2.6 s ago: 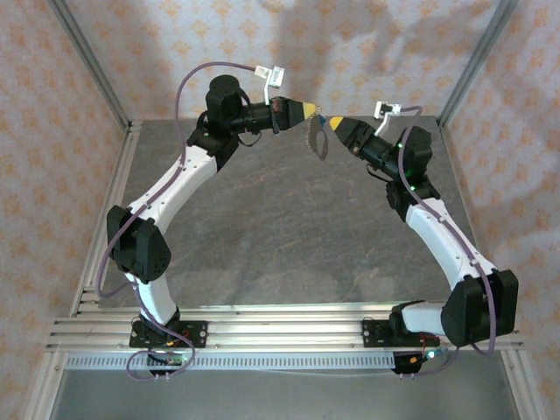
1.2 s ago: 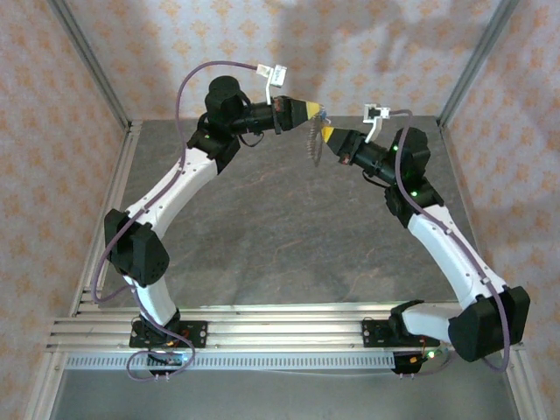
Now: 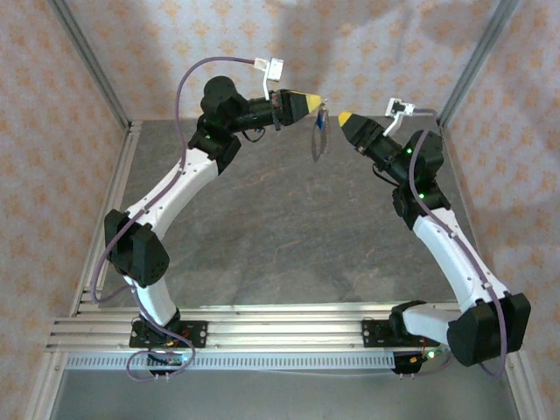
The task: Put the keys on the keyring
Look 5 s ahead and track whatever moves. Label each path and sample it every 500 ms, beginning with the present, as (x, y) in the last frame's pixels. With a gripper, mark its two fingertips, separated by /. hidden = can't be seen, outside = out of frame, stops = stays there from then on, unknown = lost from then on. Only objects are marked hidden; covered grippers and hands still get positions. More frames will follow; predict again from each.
large metal ring with small keyrings: (319, 134) (320, 132) (315, 132) (306, 127) (301, 122) (297, 116) (297, 113) (315, 130) (319, 132) stops
key with blue tag: (319, 122) (321, 120) (320, 120) (317, 121) (311, 115) (307, 113) (309, 114) (323, 117) (326, 116) stops
robot's right gripper: (341, 115)/(345, 117) (337, 100)/(338, 102) (325, 106)/(326, 107) (325, 112)/(325, 112) (318, 108)/(318, 108) (314, 103)/(314, 103) (315, 104)/(315, 104) (321, 117)/(322, 118) (345, 138)/(348, 141) (354, 104)/(356, 108) (329, 92)/(330, 95)

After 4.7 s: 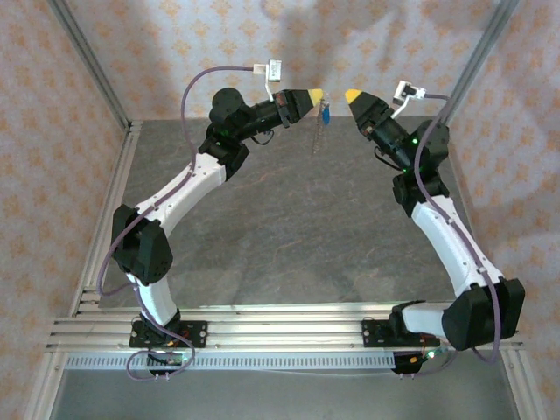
large metal ring with small keyrings: (319, 128) (319, 127) (318, 127) (318, 127) (313, 124) (314, 123) (315, 127) (320, 140) (318, 141) (318, 139) (318, 135)
key with blue tag: (326, 114) (326, 114) (326, 114) (324, 115) (317, 115) (321, 115) (322, 120) (325, 127) (325, 128) (327, 127) (327, 123)
robot's left gripper: (320, 91)/(320, 91) (320, 91)/(320, 91) (320, 91)/(320, 91) (319, 90)/(319, 90) (318, 89)/(318, 89) (319, 89)/(319, 89) (321, 95)/(321, 95) (324, 104)/(324, 104) (323, 106)/(323, 106) (324, 107)/(324, 107) (322, 100)/(322, 100)
robot's right gripper: (347, 93)/(349, 96) (327, 93)/(328, 95) (337, 88)/(337, 91) (330, 93)/(330, 95) (325, 100)/(326, 101) (325, 97)/(326, 98) (334, 87)/(335, 88) (334, 105)/(336, 105) (329, 112)/(331, 112) stops

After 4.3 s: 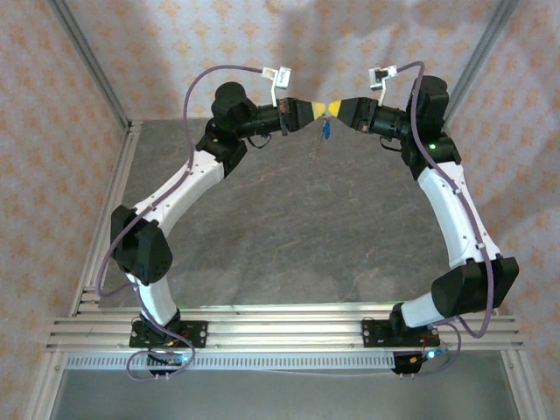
large metal ring with small keyrings: (318, 140) (318, 136) (318, 133) (321, 129) (318, 132) (319, 132) (317, 131) stops
key with blue tag: (326, 129) (327, 125) (327, 121) (328, 118) (327, 118) (327, 120) (325, 121) (323, 122) (324, 123) (323, 120) (320, 117)
robot's left gripper: (323, 106)/(323, 106) (323, 104)/(323, 104) (322, 97)/(322, 97) (321, 96)/(321, 96) (320, 96)/(320, 96) (320, 95)/(320, 95) (320, 95)/(320, 95) (320, 95)/(320, 95) (321, 97)/(321, 97) (318, 94)/(320, 94) (285, 80)/(290, 81)
robot's right gripper: (329, 108)/(331, 108) (331, 108)/(331, 109) (330, 107)/(331, 108) (333, 109)/(333, 110) (331, 101)/(331, 102) (330, 100)/(331, 101) (334, 102)/(335, 103) (329, 102)/(329, 104) (325, 104)/(325, 105) (323, 100)/(323, 100) (324, 91)/(324, 91)

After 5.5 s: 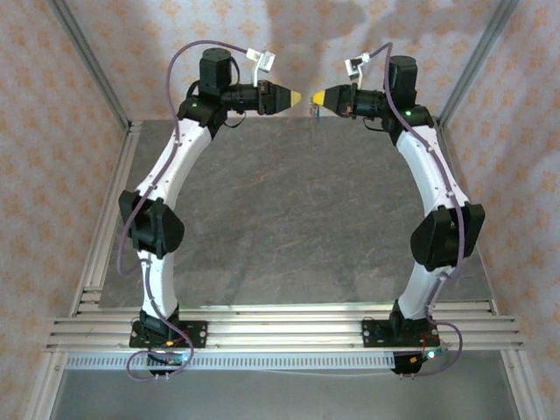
large metal ring with small keyrings: (313, 127) (311, 142) (307, 147) (307, 143) (307, 143) (308, 144) (310, 145) (315, 141) (315, 135) (320, 131) (321, 132)
key with blue tag: (318, 114) (317, 129) (317, 129) (316, 131) (315, 132) (315, 133) (316, 132) (321, 130) (324, 120) (328, 110) (329, 110)
robot's left gripper: (294, 94)/(299, 96) (296, 103)/(299, 104) (297, 103)/(300, 104) (308, 111)/(310, 112) (308, 117)/(310, 118) (307, 120)/(308, 121) (308, 120)/(308, 120) (314, 118)/(314, 118) (312, 107)/(312, 107) (317, 97)/(317, 97) (318, 99)/(318, 99)
robot's right gripper: (314, 99)/(314, 99) (312, 115)/(312, 115) (312, 117)/(312, 117) (311, 118)/(311, 118) (311, 120)/(311, 120) (311, 119)/(311, 119) (311, 120)/(311, 120) (317, 117)/(319, 118) (355, 99)/(359, 103) (347, 107)/(352, 110) (342, 91)/(346, 91)

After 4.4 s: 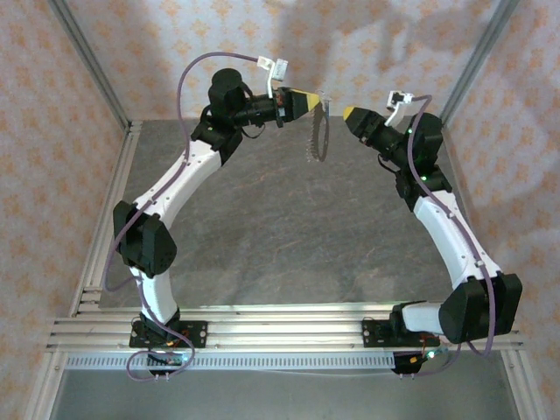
large metal ring with small keyrings: (319, 131) (320, 132) (321, 133) (321, 131) (317, 127) (311, 122) (311, 120) (316, 126) (320, 129) stops
robot's right gripper: (346, 110)/(352, 113) (343, 95)/(348, 95) (333, 96)/(337, 96) (333, 99)/(333, 99) (328, 104)/(328, 104) (327, 106)/(327, 106) (319, 108)/(319, 108) (323, 126)/(326, 126) (346, 118)/(349, 118) (337, 104)/(339, 105) (332, 103)/(332, 103)

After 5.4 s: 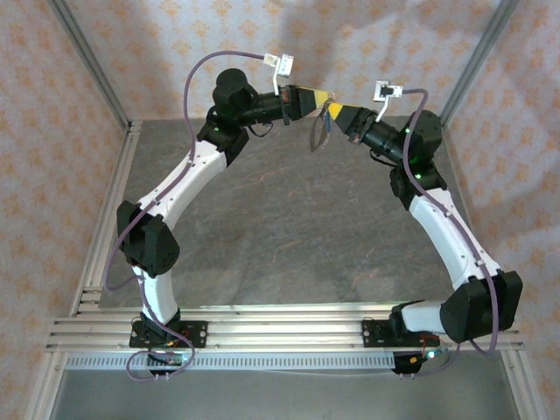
large metal ring with small keyrings: (320, 129) (314, 127) (313, 124) (311, 121) (315, 123) (328, 129) (338, 131) (340, 127) (341, 124) stops
key with blue tag: (328, 122) (326, 126) (324, 124) (323, 122) (326, 123) (336, 122) (344, 119) (345, 115) (346, 112) (345, 109) (345, 107)
robot's left gripper: (325, 93)/(325, 93) (328, 101)/(328, 101) (327, 100)/(327, 100) (326, 98)/(326, 98) (326, 96)/(326, 96) (337, 96)/(337, 96) (340, 96)/(340, 96) (343, 91)/(343, 91) (342, 87)/(342, 87) stops
robot's right gripper: (330, 107)/(330, 107) (331, 112)/(331, 112) (325, 110)/(325, 110) (324, 109)/(324, 109) (323, 108)/(324, 108) (330, 114)/(337, 116) (369, 109)/(377, 111) (364, 96)/(368, 99) (363, 84)/(364, 85) (357, 86)/(357, 86) (348, 90)/(349, 90)

